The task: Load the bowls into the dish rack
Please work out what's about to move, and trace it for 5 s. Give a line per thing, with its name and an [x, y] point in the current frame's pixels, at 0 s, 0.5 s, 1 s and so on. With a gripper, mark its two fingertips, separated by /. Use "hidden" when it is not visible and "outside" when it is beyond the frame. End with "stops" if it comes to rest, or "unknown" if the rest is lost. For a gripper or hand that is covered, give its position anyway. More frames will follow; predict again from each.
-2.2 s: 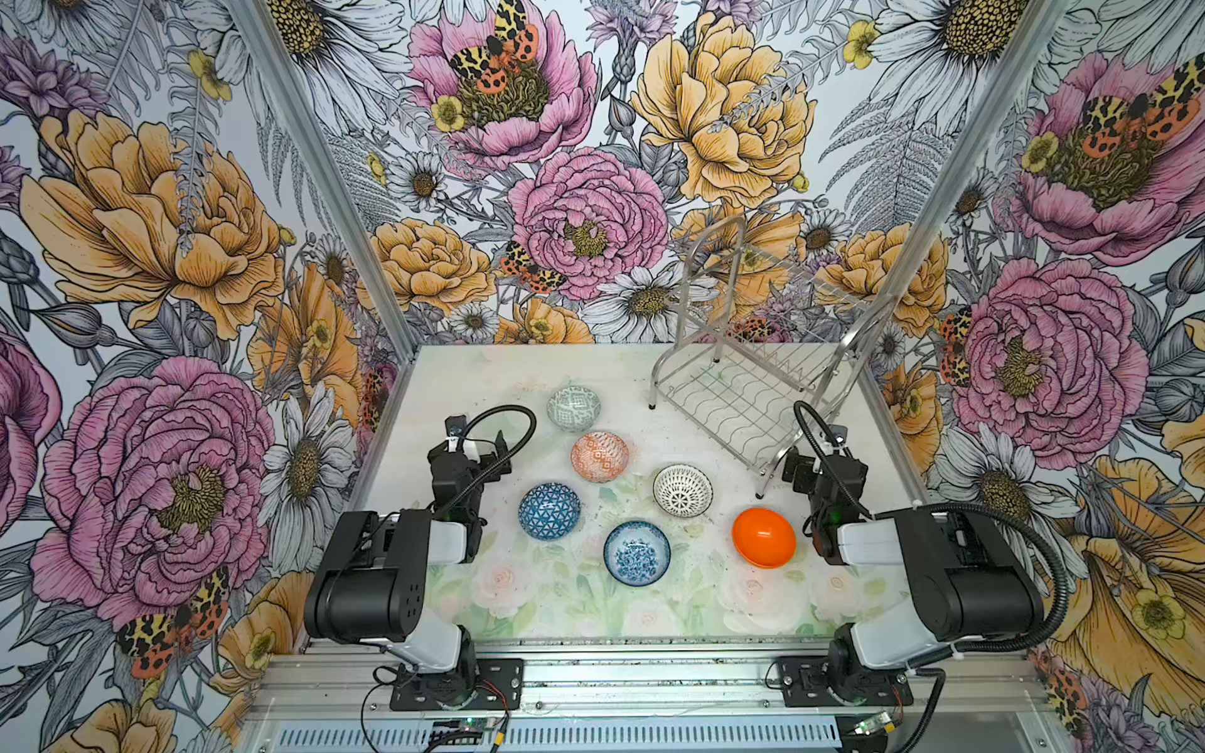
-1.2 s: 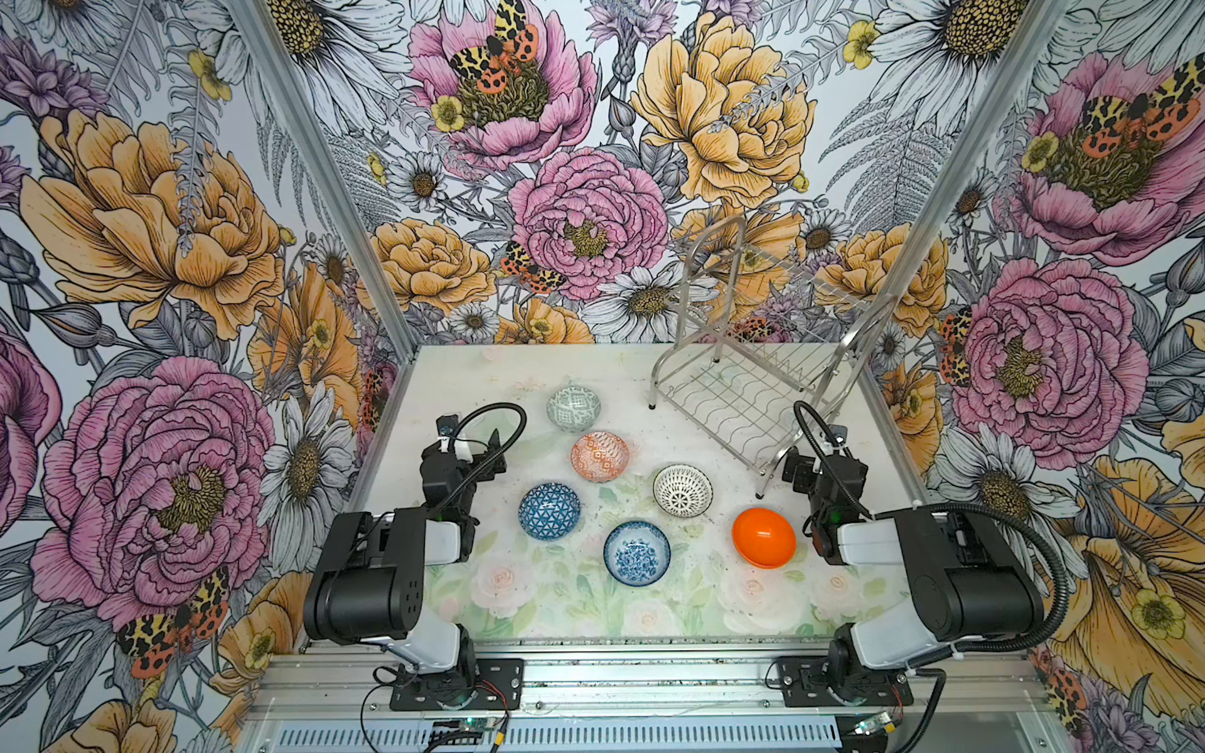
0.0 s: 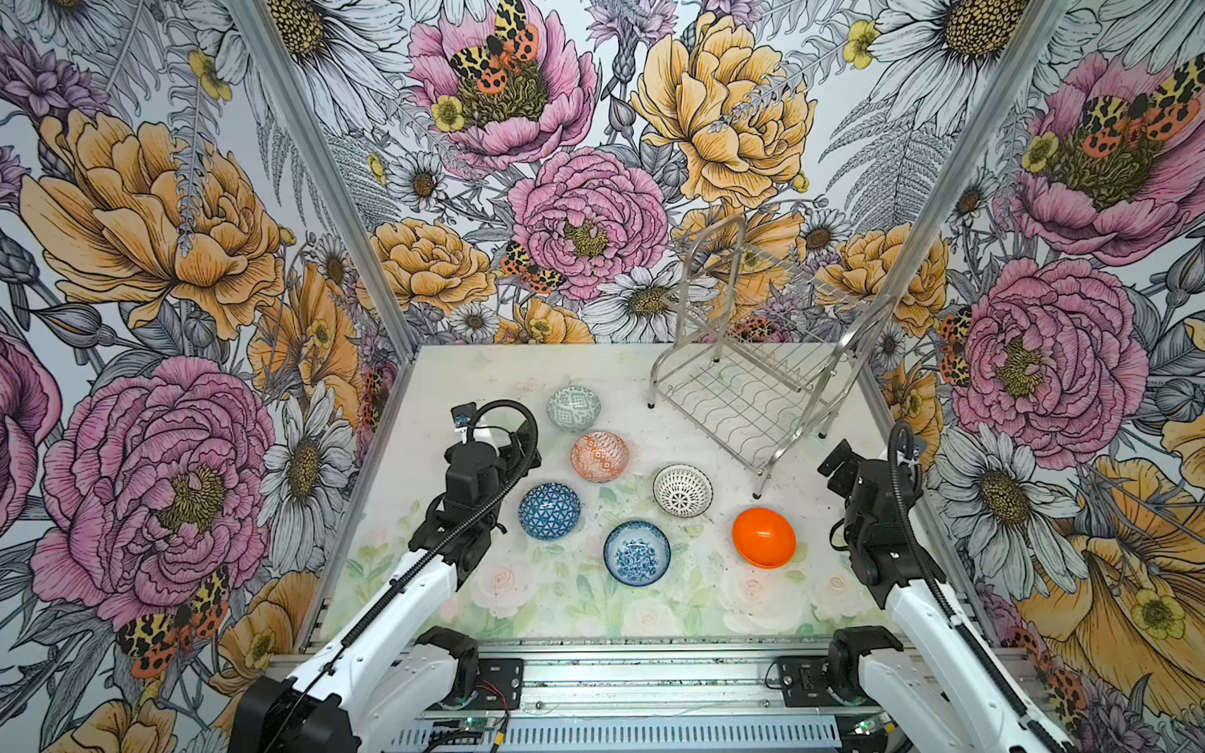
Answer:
metal wire dish rack: [757, 358] [757, 358] [757, 358] [757, 358] [756, 358] [749, 358] [733, 357] [713, 355] [697, 351] [707, 350] [713, 350]
robot's left gripper: [479, 435]/[528, 424] [548, 424]/[596, 421] [563, 422]/[611, 420] [574, 415]/[622, 414] [552, 409]/[600, 405] [538, 421]/[585, 414] [537, 427]/[583, 418] [538, 428]/[584, 419] [537, 428]/[582, 416] [537, 417]/[581, 401] [534, 422]/[578, 405]
robot's right gripper: [842, 443]/[893, 472] [799, 465]/[843, 494] [778, 451]/[817, 479] [767, 446]/[793, 465] [771, 445]/[782, 452] [763, 448]/[770, 451] [762, 455]/[770, 458] [745, 448]/[752, 449] [748, 437]/[755, 437] [763, 424]/[770, 424] [774, 433]/[784, 433]

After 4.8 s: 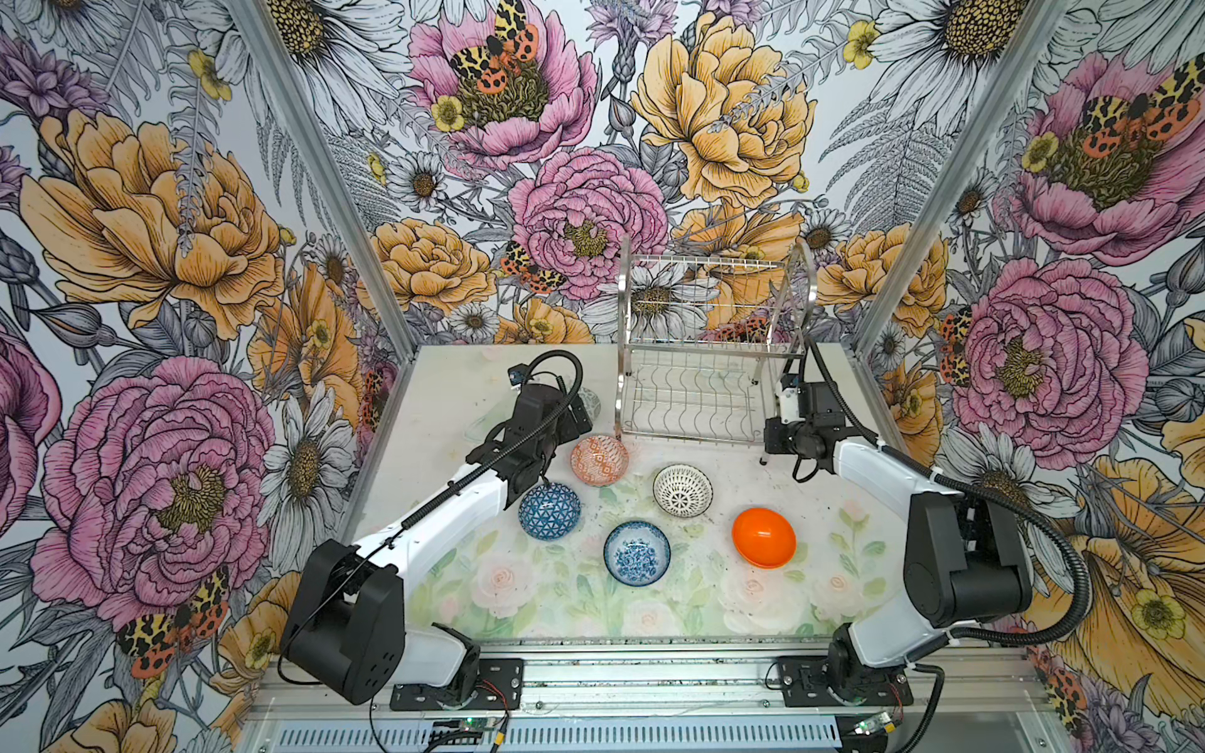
dark blue geometric bowl with red-white outside: [550, 510] [550, 510] [550, 510] [550, 510] [550, 510] [550, 510] [550, 510] [550, 510] [550, 511] [553, 512] [577, 509]
robot's left gripper: [536, 419]/[581, 402] [531, 426]/[576, 409] [524, 429]/[567, 409] [519, 449]/[561, 426] [525, 486]/[567, 459] [498, 526]/[540, 492] [487, 553]/[521, 510] [494, 559]/[509, 509] [500, 551]/[513, 501] [508, 546]/[524, 498] [523, 539]/[541, 492]
robot's right gripper: [768, 433]/[777, 433] [780, 430]/[790, 431] [781, 428]/[795, 432] [774, 436]/[809, 450] [738, 452]/[781, 464] [694, 469]/[738, 468] [597, 477]/[639, 459] [552, 487]/[588, 468] [566, 501]/[591, 489] [574, 512]/[587, 505] [599, 498]/[605, 495]

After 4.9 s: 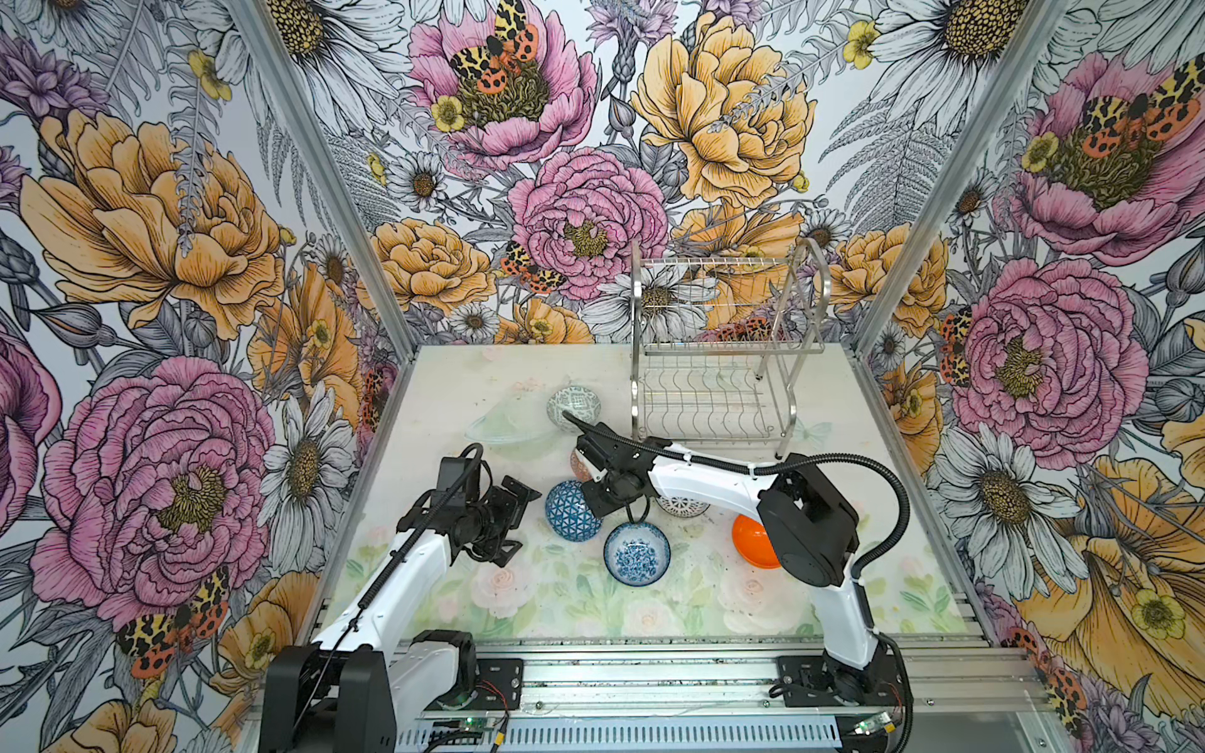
dark blue geometric bowl with red-white outside: [574, 510] [591, 501] [591, 503] [591, 505] [591, 507] [591, 502] [598, 493] [628, 475] [672, 455] [689, 445] [689, 436]
robot's left gripper: [521, 542]/[540, 495] [534, 523]/[553, 478] [519, 514]/[533, 468] [506, 522]/[514, 474] [506, 529]/[514, 480] [506, 529]/[514, 480] [509, 530]/[518, 481] [526, 512]/[542, 466] [550, 493]/[571, 451] [568, 476]/[591, 435] [573, 473]/[598, 432]
robot's right gripper: [595, 502]/[601, 499] [613, 492]/[623, 487] [598, 476]/[619, 464] [554, 501]/[575, 486] [558, 516]/[575, 504] [564, 509]/[568, 506] [564, 505]/[567, 503] [590, 485]/[593, 483] [651, 460]/[654, 460] [677, 438]/[679, 439] [684, 415]/[685, 417]

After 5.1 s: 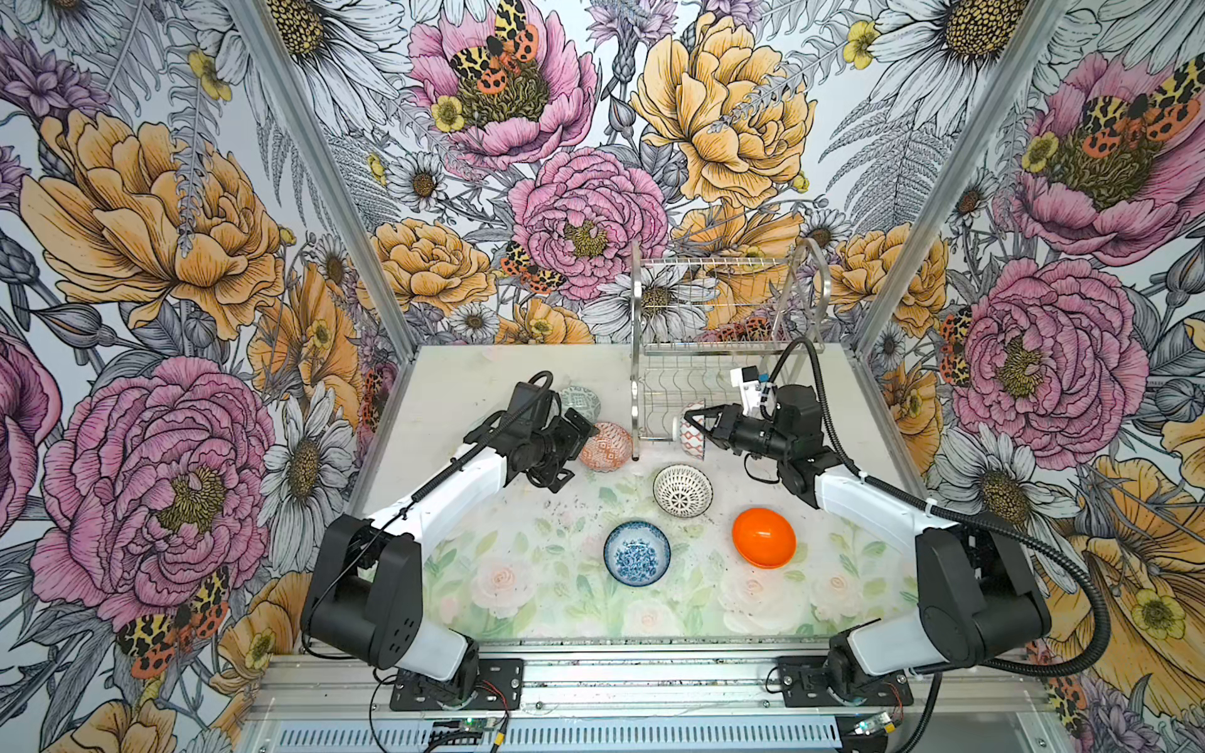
dark blue geometric bowl with red-white outside: [689, 435] [688, 432] [682, 422] [675, 410] [667, 400] [659, 386] [656, 378] stops
robot's right gripper: [685, 415]/[686, 416] [688, 410]/[689, 412] [684, 398]/[684, 400] [681, 390]/[681, 392] [673, 375]/[673, 377] [663, 361]/[663, 363] [660, 354]/[660, 356] stops

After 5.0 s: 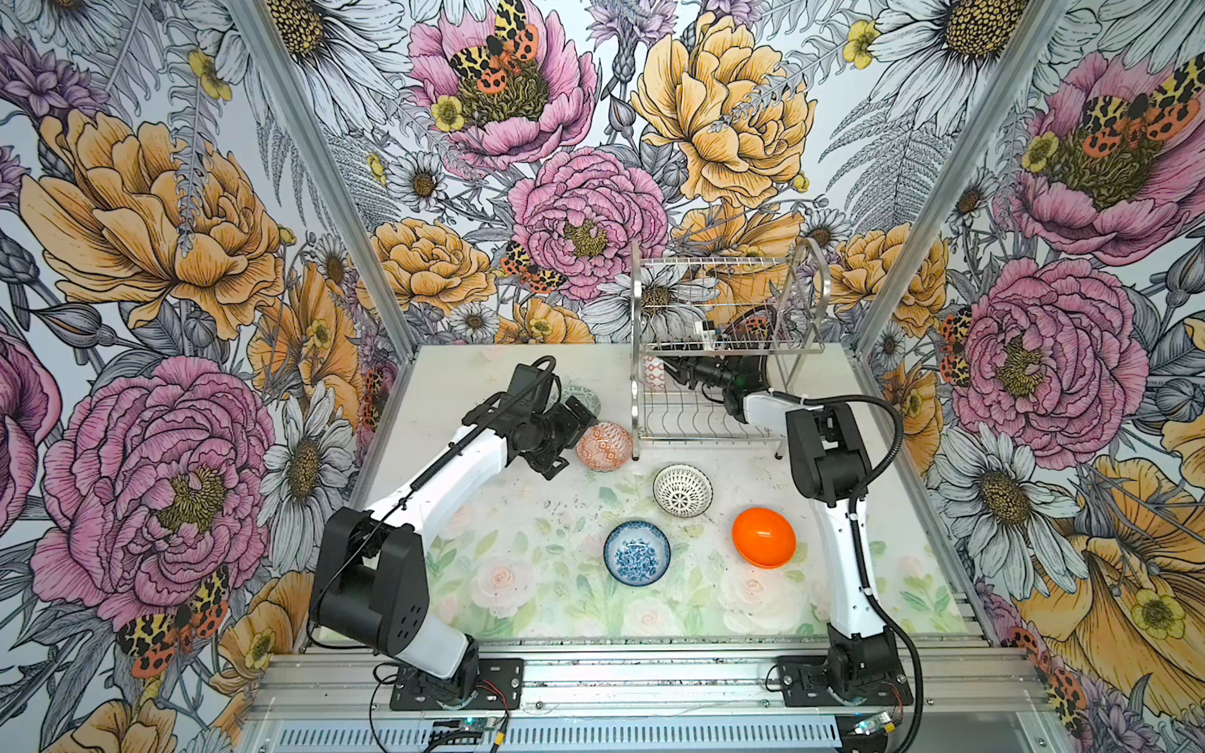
robot's left gripper: [568, 460]/[596, 422] [568, 463]/[597, 425] [569, 465]/[599, 427] [569, 477]/[600, 439] [570, 477]/[601, 440] [573, 479]/[605, 443] [572, 488]/[605, 452] [569, 492]/[602, 457] [580, 500]/[617, 470] [591, 538]/[632, 524] [602, 548]/[618, 544]
robot's right gripper: [656, 348]/[657, 357] [657, 352]/[659, 364] [662, 358]/[663, 372] [667, 371]/[668, 387] [667, 382]/[668, 401] [670, 391]/[672, 418] [670, 408]/[674, 433] [673, 432]/[695, 450] [690, 447]/[721, 464] [681, 454]/[714, 470] [684, 457]/[718, 473]

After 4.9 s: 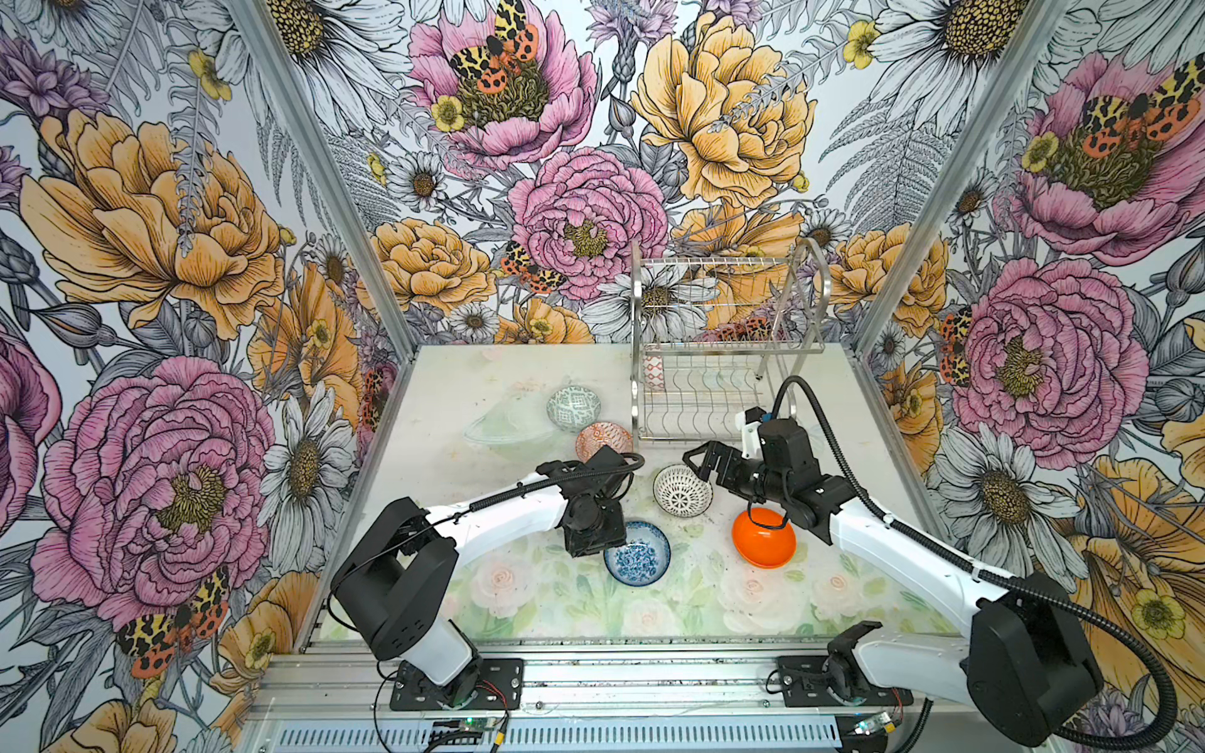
blue and white floral bowl: [636, 553] [634, 531] [615, 497] [625, 488] hidden hidden hidden [623, 493] [627, 493] [636, 491] [665, 474]
robot's left gripper: [600, 549]/[622, 543] [605, 535]/[607, 534] [584, 502]/[586, 501] [597, 499]/[602, 496] [592, 512]/[608, 503] [519, 514]/[550, 474] [515, 539]/[535, 495] [520, 541]/[539, 497] [524, 534]/[545, 490] [530, 523]/[553, 482] [568, 488]/[597, 452]
robot's right gripper: [684, 457]/[718, 473] [678, 453]/[713, 469] [669, 451]/[708, 461] [662, 456]/[704, 460] [658, 467]/[701, 467] [613, 494]/[655, 483] [589, 523]/[619, 511] [589, 517]/[604, 510] [601, 503]/[605, 501] [595, 493]/[598, 492] [651, 460]/[654, 460]

